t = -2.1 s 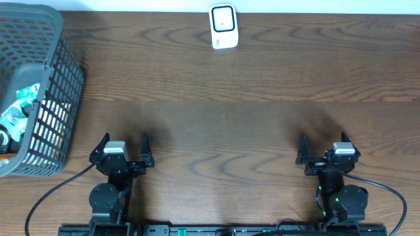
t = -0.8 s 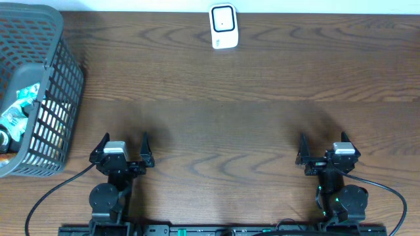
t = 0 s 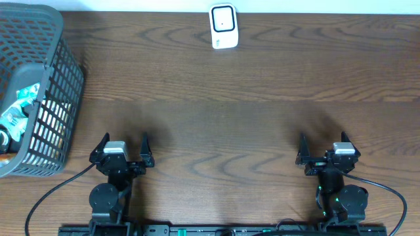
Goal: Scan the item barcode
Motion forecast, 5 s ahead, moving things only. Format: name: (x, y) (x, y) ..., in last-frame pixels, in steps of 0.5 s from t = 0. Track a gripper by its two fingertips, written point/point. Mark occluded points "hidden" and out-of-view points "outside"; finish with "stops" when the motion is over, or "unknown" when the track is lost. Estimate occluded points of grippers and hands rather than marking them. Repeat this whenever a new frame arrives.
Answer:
robot's left gripper: (109, 134)/(144, 134) (109, 134)/(144, 134) (109, 134)/(144, 134) (109, 134)/(144, 134) (109, 134)/(144, 134) (112, 134)/(146, 133) (123, 127)/(156, 132) (93, 122)/(138, 137) (90, 112)/(135, 120) (91, 89)/(139, 100) (95, 33)/(141, 36)

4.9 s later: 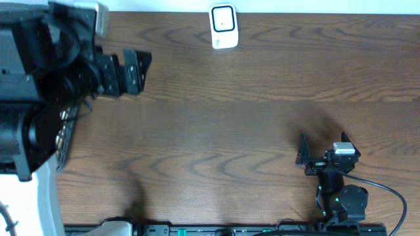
robot's left gripper: (103, 46)/(148, 52) (30, 22)/(73, 6) outside outside outside outside outside/(8, 52) (11, 115)/(35, 88) (19, 125)/(48, 103) (18, 126)/(47, 104) (22, 133)/(52, 113)

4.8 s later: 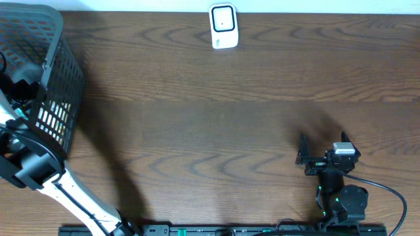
white snack bag with blue trim: (50, 130) (50, 130) (50, 130) (41, 119) (27, 102) (14, 85) (5, 77) (28, 50) (124, 55) (209, 67) (229, 88)
robot's left gripper: (18, 129)/(49, 109) (30, 140)/(60, 122) (33, 138)/(61, 121) (45, 132)/(47, 131) (37, 119)/(39, 118) (13, 85)/(14, 84) outside (22, 22)/(23, 21) (151, 36)/(152, 35) (214, 70)/(215, 69) (231, 96)/(238, 92)

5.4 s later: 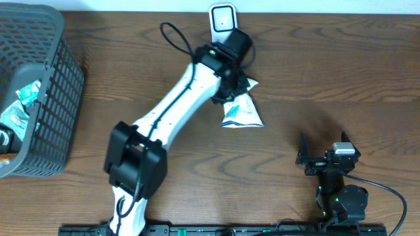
pale teal wipes packet: (14, 119) (14, 119) (14, 119) (14, 119) (14, 119) hidden hidden hidden (14, 101) (26, 75) (45, 33)
robot's left gripper: (229, 96)/(239, 91) (157, 48)/(182, 41) (26, 57)/(57, 32) outside outside/(7, 90) (13, 122)/(34, 107) (21, 125)/(33, 116) (31, 127)/(35, 124) (29, 117)/(30, 116) outside (60, 35)/(61, 34)

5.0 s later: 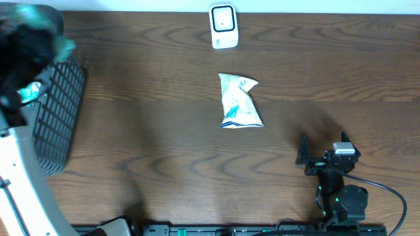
pale teal wipes packet: (45, 33) (103, 59) (162, 84) (209, 105) stops
robot's left gripper: (60, 35)/(61, 34) (171, 49)/(173, 49) (206, 80)/(208, 80) (198, 93)/(217, 93) (174, 66)/(194, 64) (51, 50)/(81, 35) outside/(11, 58) outside/(11, 67) (16, 91)/(40, 81) (19, 90)/(44, 90) (30, 91)/(44, 92)

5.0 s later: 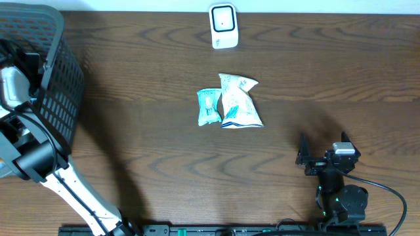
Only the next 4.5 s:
small green tissue pack: hidden hidden hidden (21, 30) (122, 34) (180, 77) (190, 100) stops
robot's left gripper: (30, 91)/(44, 92) (38, 94)/(40, 94) (9, 45)/(11, 44) (12, 24)/(13, 23) (132, 35)/(133, 35) (189, 72)/(190, 72) (184, 85)/(201, 84) (155, 74)/(176, 70) (104, 82)/(130, 73) (95, 88)/(130, 76)

